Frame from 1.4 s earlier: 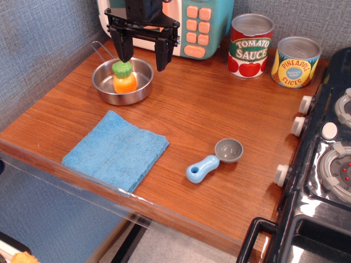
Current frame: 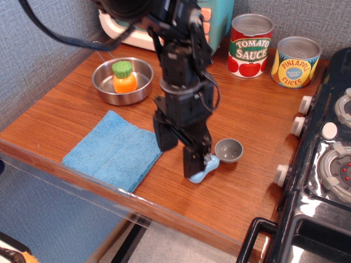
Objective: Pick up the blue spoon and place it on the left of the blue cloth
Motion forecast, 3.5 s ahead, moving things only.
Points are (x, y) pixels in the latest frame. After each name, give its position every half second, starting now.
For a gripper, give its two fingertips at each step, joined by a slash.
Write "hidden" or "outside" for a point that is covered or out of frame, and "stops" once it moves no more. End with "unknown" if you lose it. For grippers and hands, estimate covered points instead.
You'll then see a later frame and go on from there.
blue-handled spoon with gray bowl: (216, 160) (216, 160) (213, 157) (153, 127) (93, 97) (42, 77) (44, 95) (48, 106)
black robot gripper: (166, 150)/(193, 176) (174, 162)/(197, 190) (184, 165)/(198, 179) (127, 139)/(143, 149) (70, 112)/(88, 120) (21, 96)/(41, 101) (23, 113)/(42, 117) (23, 116)/(53, 123)

